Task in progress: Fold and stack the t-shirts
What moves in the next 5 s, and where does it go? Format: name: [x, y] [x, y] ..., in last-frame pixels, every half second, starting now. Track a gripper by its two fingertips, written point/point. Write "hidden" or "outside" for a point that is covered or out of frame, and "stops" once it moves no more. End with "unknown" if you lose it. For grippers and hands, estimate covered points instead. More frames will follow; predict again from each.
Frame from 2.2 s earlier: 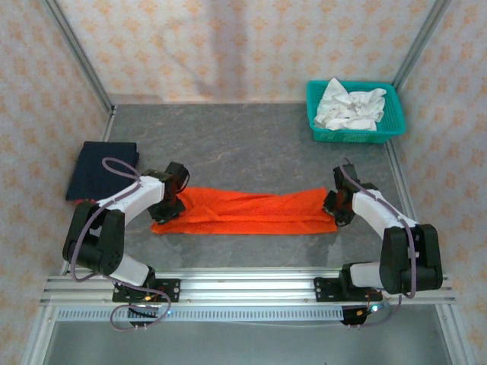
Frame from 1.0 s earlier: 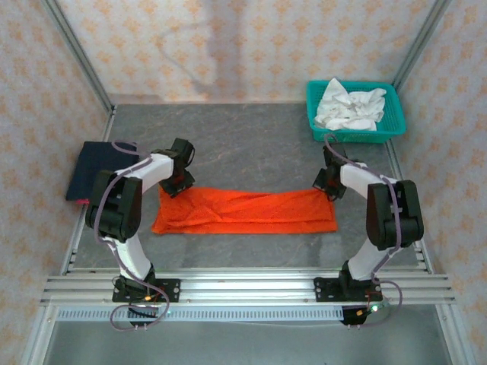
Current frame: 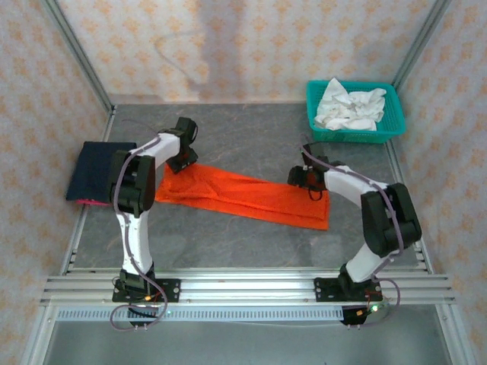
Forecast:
orange t-shirt: [244, 195] [242, 189] [241, 189] [239, 188] [238, 188] [238, 188] [238, 188] [240, 186] [254, 184] [275, 184] [275, 184]
robot's left gripper: [178, 169]/[187, 163] [187, 147]/[195, 142] [189, 141]/[205, 132] [165, 142]/[178, 132] [173, 157]/[173, 157] [175, 158]/[181, 154] [172, 155]/[192, 140] [153, 152]/[175, 135] [163, 159]/[185, 144] [194, 163]/[215, 150] [244, 170]/[256, 164]
robot's right gripper: [294, 179]/[307, 182] [280, 194]/[291, 196] [272, 199]/[285, 202] [248, 174]/[262, 175] [242, 183]/[255, 182] [244, 183]/[258, 183] [226, 157]/[239, 155] [214, 159]/[220, 157] [250, 147]/[251, 147] [272, 144]/[286, 149] [300, 153]/[316, 159]

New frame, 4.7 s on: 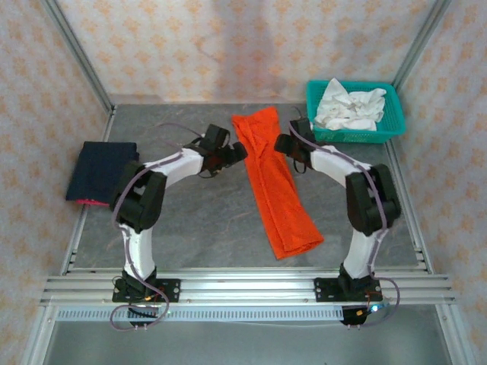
orange t-shirt: [275, 184] [275, 184] [274, 184] [248, 169] [244, 169] [244, 169] [244, 169] [244, 171] [245, 174] [246, 179] [247, 179]
robot's left gripper: [222, 165]/[242, 154] [253, 173]/[260, 169] [248, 169]/[250, 168] [227, 153]/[231, 152] [211, 156]/[225, 149] [185, 164]/[200, 154] [185, 163]/[200, 153] [185, 163]/[200, 153] [186, 163]/[201, 153] [206, 156]/[222, 144] [224, 147]/[232, 142]
robot's right gripper: [281, 144]/[297, 149] [301, 163]/[317, 169] [303, 158]/[318, 164] [288, 168]/[306, 168] [252, 209]/[262, 192] [249, 239]/[250, 220] [251, 237]/[252, 220] [251, 234]/[252, 228] [252, 229]/[252, 229] [254, 235]/[254, 235] [259, 237]/[259, 237]

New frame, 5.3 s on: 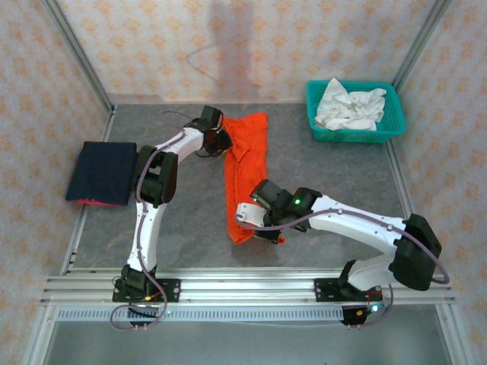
orange t-shirt: [247, 179] [248, 172] [248, 168] [247, 166] [247, 165] [246, 163] [246, 163] [247, 163] [244, 165] stops
robot's left gripper: [227, 148]/[229, 146] [229, 149]/[229, 149] [230, 150]/[230, 150] [230, 150]/[230, 150] [230, 150]/[230, 150] [230, 150]/[230, 150] [229, 150]/[229, 150] [229, 150]/[229, 150] [224, 153]/[239, 141] [209, 169]/[230, 157] [195, 185]/[215, 171]
robot's right gripper: [257, 231]/[257, 231] [258, 196]/[258, 196] [255, 197]/[255, 197] [251, 180]/[251, 180] [248, 172]/[248, 172] [246, 168]/[246, 168] [249, 169]/[249, 169] [245, 175]/[250, 156] [249, 165]/[267, 150] [255, 167]/[272, 170] [233, 181]/[243, 182]

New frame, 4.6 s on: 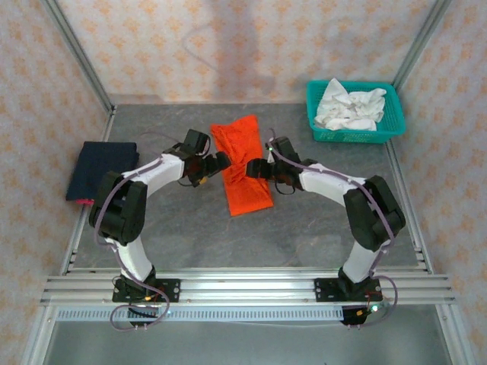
robot's left gripper: [206, 177]/[227, 165] [192, 185]/[212, 171] [189, 185]/[209, 171] [216, 178]/[232, 168] [223, 177]/[228, 175] [223, 177]/[229, 173] [216, 173]/[232, 163] [213, 153]/[223, 147] stops
robot's right gripper: [249, 170]/[266, 173] [231, 182]/[241, 183] [220, 164]/[232, 166] [251, 158]/[265, 161] [263, 164]/[265, 164] [257, 152]/[263, 153] [257, 158]/[274, 160] [265, 180]/[267, 180] [260, 182]/[279, 184] [246, 214]/[252, 194] [246, 218]/[247, 202]

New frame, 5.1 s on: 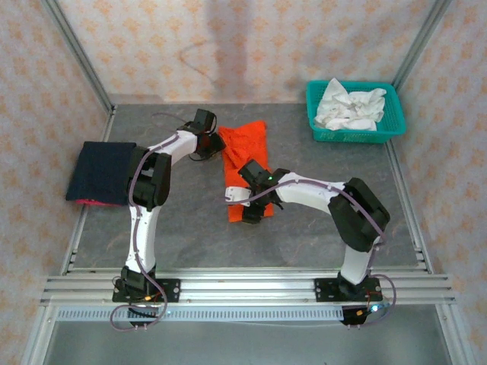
orange t-shirt: [247, 173] [247, 173] [247, 173] [251, 182] [253, 185] [254, 182] [255, 176] stops
robot's left gripper: [215, 152]/[222, 148] [215, 152]/[222, 148] [215, 152]/[222, 148] [215, 153]/[226, 146] [224, 171]/[235, 163] [230, 176]/[232, 175] [233, 177]/[233, 177] [234, 180]/[234, 180] [237, 188]/[237, 188] stops
robot's right gripper: [246, 218]/[247, 202] [247, 219]/[248, 206] [247, 209]/[247, 209] [253, 220]/[253, 220] [257, 223]/[257, 223] [258, 221]/[258, 221] [259, 187]/[259, 187] [262, 177]/[262, 177] [266, 187]/[266, 187] [258, 174]/[258, 174] [253, 162]/[253, 162]

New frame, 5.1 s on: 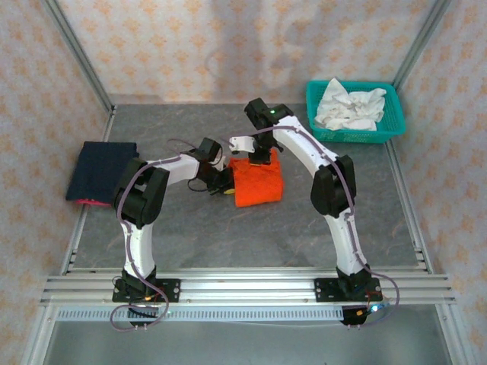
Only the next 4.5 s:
orange t-shirt: [256, 179] [255, 176] [254, 173] [250, 173] [245, 176] stops
robot's left gripper: [236, 190]/[236, 190] [235, 190]/[235, 190] [235, 190]/[235, 190] [232, 192]/[236, 189] [211, 198]/[226, 189] [209, 181]/[224, 172] [221, 175]/[222, 175] [224, 177]/[225, 176] [219, 176]/[228, 169] [220, 170]/[229, 164]
robot's right gripper: [253, 162]/[253, 162] [249, 157]/[249, 157] [245, 155]/[245, 155] [242, 165]/[245, 146] [245, 142]/[261, 126] [252, 146]/[268, 150] [255, 161]/[266, 165] [257, 171]/[258, 171] [254, 171]/[262, 173] [257, 162]/[267, 165]

